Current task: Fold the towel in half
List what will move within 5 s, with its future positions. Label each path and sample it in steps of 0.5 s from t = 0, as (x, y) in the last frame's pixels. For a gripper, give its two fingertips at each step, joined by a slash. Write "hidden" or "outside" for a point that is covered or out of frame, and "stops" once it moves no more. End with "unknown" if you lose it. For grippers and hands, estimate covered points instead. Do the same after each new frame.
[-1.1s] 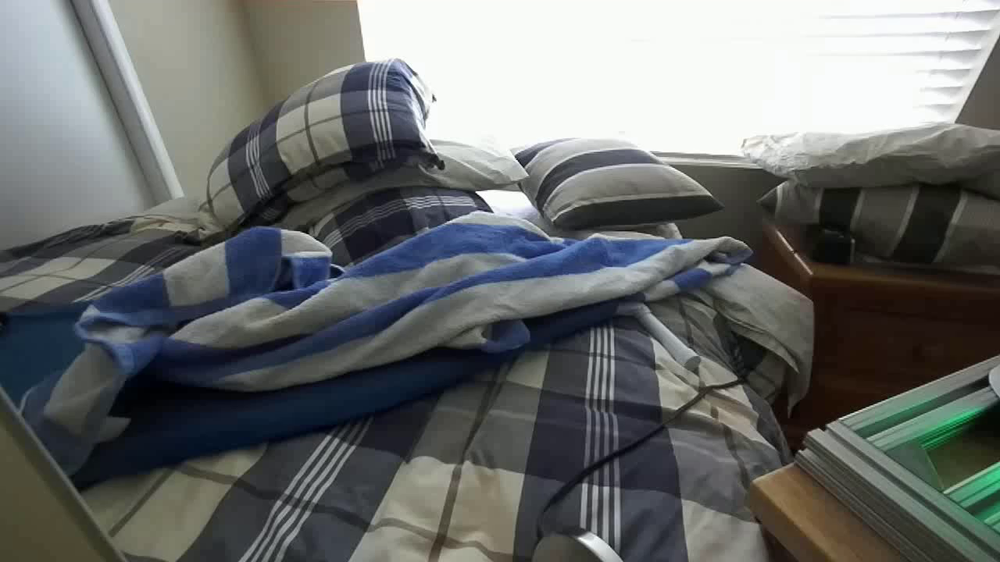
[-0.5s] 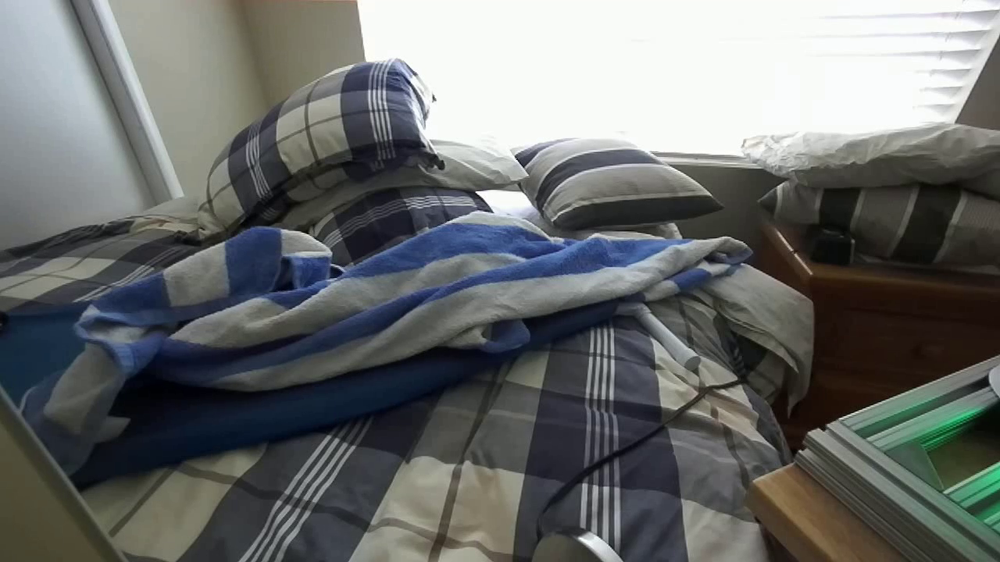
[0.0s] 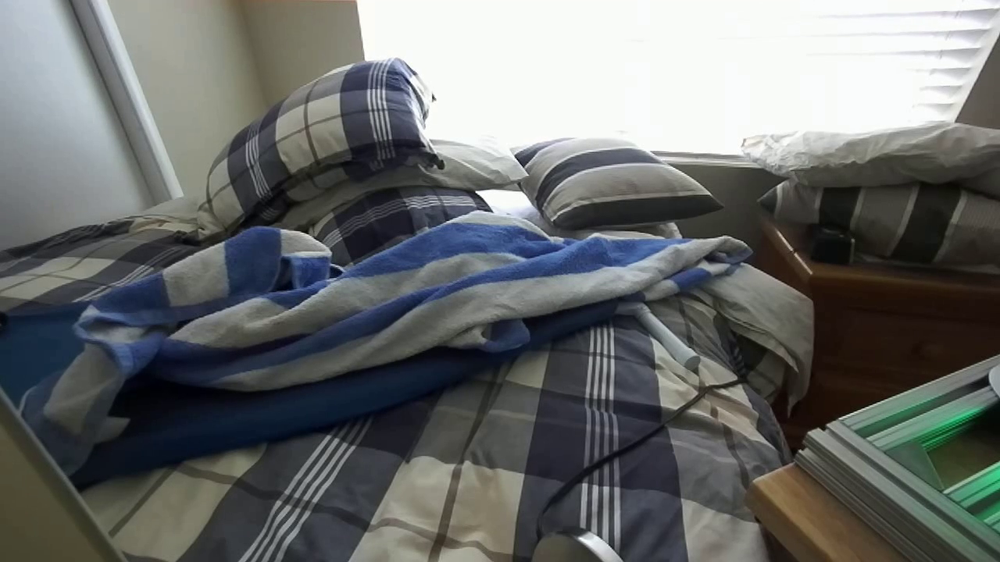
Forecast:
gripper: outside (840, 18)/(800, 22) (812, 87)/(777, 87) (811, 88)/(776, 88) (786, 133)/(755, 128) (758, 181)/(731, 176) (745, 212)/(722, 210) (737, 235)/(721, 238) (731, 249)/(723, 253) (727, 258)/(725, 259) (724, 239)/(723, 239)

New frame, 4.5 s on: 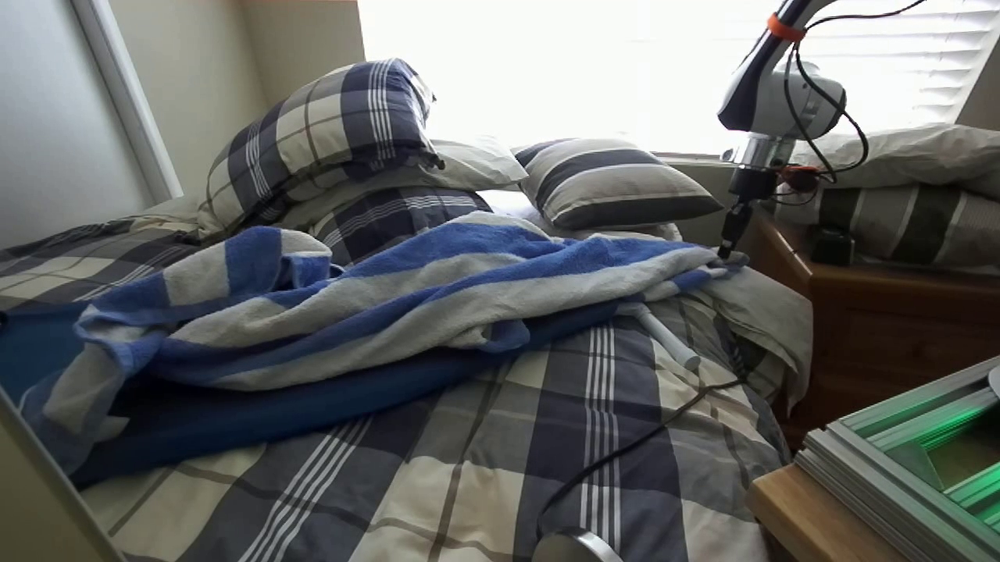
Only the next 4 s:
blue and white striped towel: (356, 308) (359, 304) (362, 301) (364, 297) (362, 294) (361, 290) (355, 282) (349, 278) (344, 277)
gripper: (727, 257)/(725, 259) (725, 242)/(724, 242) (707, 194)/(707, 194) (632, 144)/(632, 144) (573, 117)/(572, 117) (571, 115)/(569, 115) (502, 73)/(501, 74) (445, 73)/(445, 74) (441, 73)/(441, 74)

